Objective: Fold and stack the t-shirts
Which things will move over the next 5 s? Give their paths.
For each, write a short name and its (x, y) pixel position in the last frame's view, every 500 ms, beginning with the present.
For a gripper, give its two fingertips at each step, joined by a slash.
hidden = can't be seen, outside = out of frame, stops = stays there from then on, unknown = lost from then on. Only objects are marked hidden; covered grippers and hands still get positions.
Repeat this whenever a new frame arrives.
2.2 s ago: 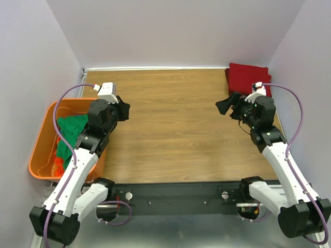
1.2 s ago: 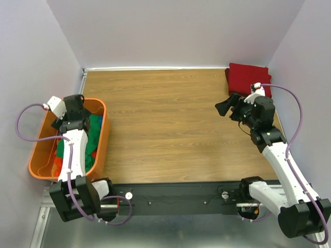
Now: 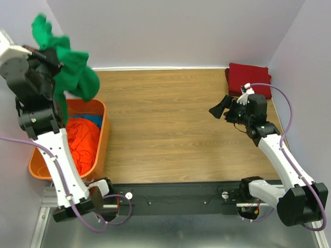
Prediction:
green t-shirt: (67, 68) (149, 60) (173, 133) (173, 133) (173, 133) (174, 132) (194, 123) (193, 125) (191, 127) stops
robot's left gripper: (52, 47)/(52, 47) (133, 51)/(135, 51) (143, 104)/(148, 102) (154, 130)/(159, 129) (166, 136)/(174, 136) (167, 131)/(167, 131) (138, 116)/(138, 116) (131, 116)/(131, 116) (137, 123)/(137, 123) (138, 121)/(138, 121) (139, 121)/(139, 121)
robot's right gripper: (211, 110)/(223, 113) (212, 109)/(225, 112) (208, 121)/(219, 125) (198, 144)/(208, 147) (198, 146)/(205, 148) (203, 140)/(203, 140) (234, 109)/(234, 109) (242, 96)/(242, 96) (216, 117)/(224, 121) (210, 145)/(216, 148) (210, 151)/(211, 151)

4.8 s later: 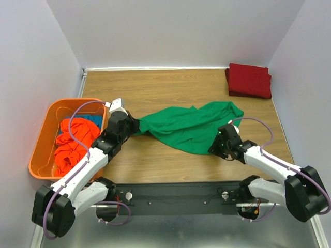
green t-shirt: (191, 127) (193, 124) (194, 124) (192, 130) (192, 131) (192, 131) (188, 120) (179, 96) (175, 91) (172, 88) (172, 41)
robot's left gripper: (138, 121)/(138, 121) (142, 122)/(142, 122) (155, 143)/(159, 142) (143, 148)/(148, 146) (139, 150)/(145, 147) (143, 147)/(146, 145) (145, 132)/(145, 132) (105, 56)/(105, 56) (89, 52)/(89, 52) (123, 15)/(123, 15) (117, 28)/(117, 28)
robot's right gripper: (209, 150)/(213, 152) (222, 125)/(222, 125) (252, 108)/(252, 108) (247, 110)/(247, 110) (242, 112)/(242, 112) (242, 113)/(242, 113) (240, 110)/(240, 110) (259, 63)/(259, 63) (277, 57)/(277, 57) (240, 35)/(240, 35) (246, 41)/(246, 41)

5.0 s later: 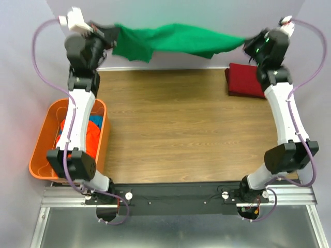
green t-shirt: (172, 41) (172, 105) (171, 108) (171, 109) (171, 110) (171, 110) (174, 109) (182, 108) (184, 107) stops
robot's left gripper: (117, 28)/(117, 28) (128, 112)/(128, 112) (125, 122)/(125, 122) (124, 128)/(128, 124) (125, 106)/(131, 102) (136, 89)/(141, 85) (141, 89)/(144, 86) (153, 86)/(157, 82) (150, 81)/(156, 77) (143, 80)/(149, 77) (126, 114)/(132, 110)
robot's right gripper: (246, 41)/(246, 41) (230, 129)/(230, 129) (234, 133)/(234, 133) (228, 123)/(236, 131) (208, 92)/(217, 96) (195, 84)/(204, 87) (196, 86)/(205, 90) (210, 83)/(218, 88) (208, 83)/(217, 88) (208, 82)/(219, 87) (166, 142)/(176, 140)

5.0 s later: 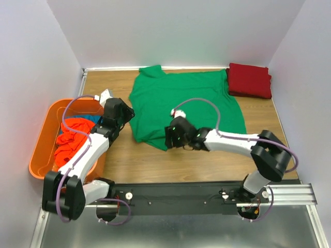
robot's left gripper: (126, 114)/(132, 110) (125, 113)/(131, 109) (127, 116)/(133, 112) (127, 121)/(133, 117) (135, 127)/(140, 124) (140, 130)/(140, 130) (139, 127)/(139, 127) (135, 125)/(135, 125) stops
robot's right gripper: (166, 142)/(176, 140) (160, 148)/(169, 145) (170, 149)/(170, 149) (175, 152)/(175, 152) (166, 153)/(173, 150) (157, 160)/(163, 156) (166, 160)/(166, 160) (164, 158)/(167, 156) (154, 157)/(160, 153) (160, 156)/(160, 156) (165, 158)/(165, 158)

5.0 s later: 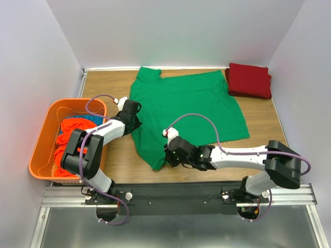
green t-shirt: (184, 113) (184, 115) (183, 115) (183, 115) (183, 115) (183, 115) (181, 115) (177, 115) stops
robot's left gripper: (136, 124)/(136, 124) (133, 117)/(138, 115) (133, 137)/(138, 134) (137, 151)/(142, 149) (136, 156)/(142, 153) (140, 154)/(141, 153) (135, 144)/(135, 144) (126, 136)/(126, 136) (128, 133)/(128, 133) stops
robot's right gripper: (165, 158)/(165, 158) (164, 167)/(172, 161) (162, 159)/(166, 157) (163, 165)/(166, 163) (163, 167)/(169, 163) (164, 164)/(169, 161) (195, 141)/(202, 141) (230, 135)/(235, 139) (236, 142)/(240, 147) (238, 145)/(238, 145) (241, 133)/(241, 133)

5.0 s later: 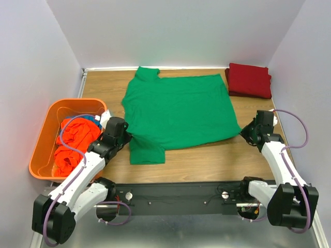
green t-shirt: (176, 114) (176, 111) (176, 107) (176, 104) (175, 102) stops
robot's left gripper: (129, 134)/(129, 134) (131, 134)/(131, 134) (134, 120)/(134, 120) (129, 114)/(129, 114) (126, 112)/(126, 112) (127, 109)/(127, 109) (125, 106)/(125, 106) (126, 108)/(126, 108) (126, 109)/(126, 109) (127, 110)/(127, 110) (124, 101)/(131, 96)
robot's right gripper: (241, 133)/(241, 133) (237, 127)/(237, 127) (234, 114)/(234, 114) (234, 107)/(234, 107) (234, 107)/(234, 107) (234, 107)/(234, 107) (237, 109)/(237, 109) (235, 108)/(235, 108) (233, 107)/(233, 107) (232, 105)/(232, 105) (227, 100)/(235, 108)

